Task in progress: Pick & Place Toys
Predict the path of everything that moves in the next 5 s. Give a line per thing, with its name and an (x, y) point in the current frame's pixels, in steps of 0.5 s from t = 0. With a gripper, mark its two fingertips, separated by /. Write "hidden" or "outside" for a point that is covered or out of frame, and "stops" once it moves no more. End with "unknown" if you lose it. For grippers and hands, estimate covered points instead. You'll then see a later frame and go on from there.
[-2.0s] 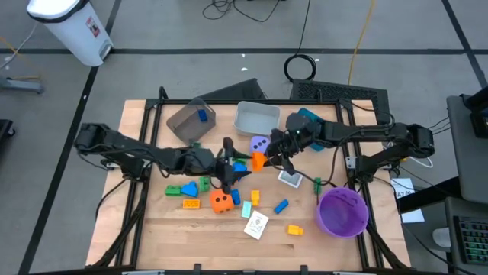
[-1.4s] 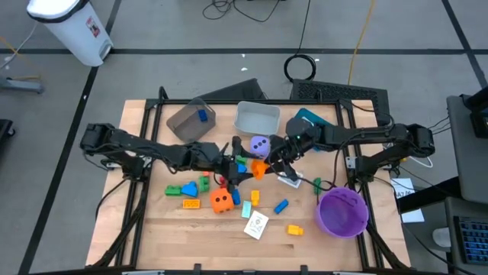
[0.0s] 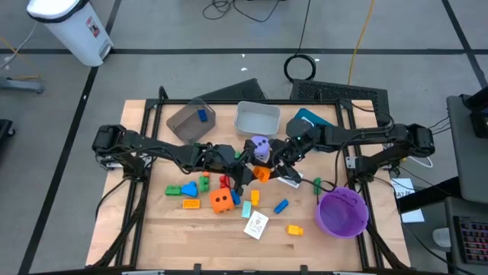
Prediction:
orange toy block: (262, 173) (259, 168) (257, 163) (235, 137) (212, 108) (201, 104) stops
robot's left gripper: (270, 167)/(267, 175) (268, 167)/(266, 175) (265, 157)/(264, 166) (236, 127)/(236, 137) (211, 106)/(213, 114) (199, 107)/(203, 112) (200, 112)/(203, 117) (196, 109)/(201, 115) (199, 105)/(204, 111) (207, 103)/(211, 111) (228, 137)/(228, 147)
robot's right gripper: (265, 177)/(262, 171) (267, 175)/(261, 166) (271, 165)/(266, 155) (274, 152)/(271, 141) (274, 151)/(273, 141) (274, 156)/(274, 146) stops

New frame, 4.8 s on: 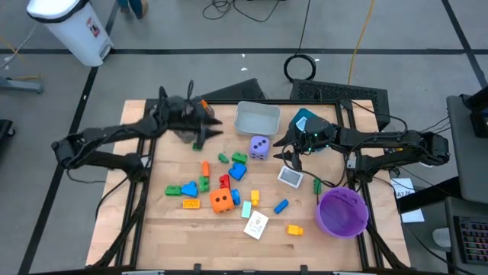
robot's left gripper: (223, 124)/(223, 133) (230, 148)/(231, 159) (232, 175)/(230, 188) (234, 175)/(233, 187) (236, 160)/(236, 173) (236, 164)/(235, 176) (235, 159)/(234, 171) (210, 152)/(213, 162) (199, 142)/(207, 146) (196, 146)/(205, 149) (202, 149)/(210, 153)
robot's right gripper: (273, 155)/(273, 146) (273, 155)/(273, 146) (273, 155)/(273, 146) (273, 155)/(273, 146) (273, 155)/(273, 145) (269, 159)/(268, 149) (267, 172)/(267, 161) (261, 174)/(261, 163) stops

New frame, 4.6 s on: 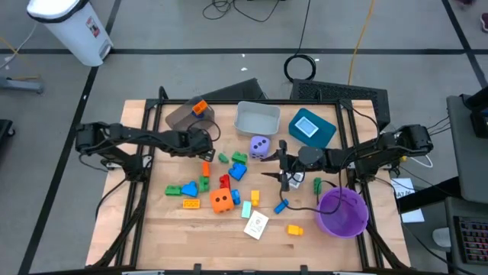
robot's left gripper: (196, 147)/(205, 150) (205, 151)/(213, 155) (214, 153)/(221, 158) (209, 148)/(216, 154) (209, 149)/(216, 155) (210, 150)/(216, 156) (209, 149)/(216, 155) (211, 150)/(215, 154) (210, 147)/(214, 151) (201, 111)/(206, 116) (196, 102)/(200, 106)

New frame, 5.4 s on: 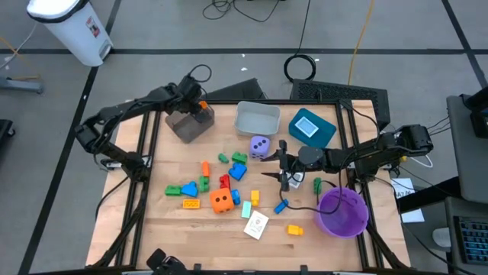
orange toy block: (201, 107) (201, 107) hidden hidden hidden (201, 119) stops
small green oblong block: (223, 158) (223, 158) (223, 158) (223, 158) (223, 158) (223, 158) (223, 155) (223, 151) (223, 148) hidden hidden
robot's left gripper: (193, 104)/(198, 108) (195, 105)/(200, 109) (194, 104)/(202, 110) (199, 121)/(206, 128) (217, 145)/(218, 156) (225, 151)/(225, 161) (226, 154)/(225, 165) (225, 156)/(225, 160) (216, 128)/(217, 133) (203, 107)/(205, 111) (207, 117)/(209, 122)

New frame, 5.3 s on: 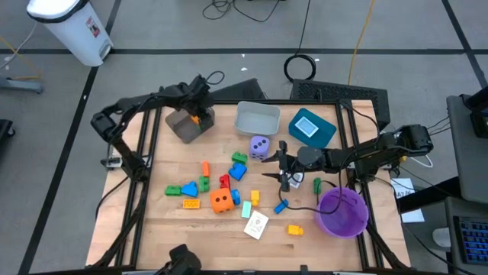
purple foam die: (259, 147) (259, 147) (259, 147) (259, 147) (259, 147) (259, 147) (259, 147) (259, 147) (260, 147) (257, 142) (262, 116)
robot's left gripper: (206, 112)/(210, 120) (205, 102)/(209, 111) (224, 126)/(224, 135) (232, 144)/(233, 155) (232, 147)/(233, 159) stops
robot's right gripper: (261, 173)/(261, 162) (261, 173)/(261, 162) (261, 172)/(261, 161) (259, 156)/(261, 145) (256, 144)/(257, 134) (259, 145)/(260, 134) (257, 150)/(257, 132) (257, 153)/(259, 136) (259, 152)/(260, 136) (256, 151)/(257, 136) (260, 121)/(264, 106)

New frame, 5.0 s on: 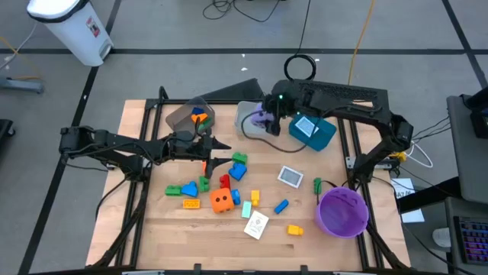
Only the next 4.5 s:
purple foam die: (262, 116) (266, 110) (266, 114) (268, 119) (269, 122) stops
robot's right gripper: (260, 121)/(264, 106) (264, 114)/(269, 99) (263, 118)/(267, 103) (265, 122)/(269, 108) (267, 125)/(270, 111) (269, 128)/(272, 114) stops

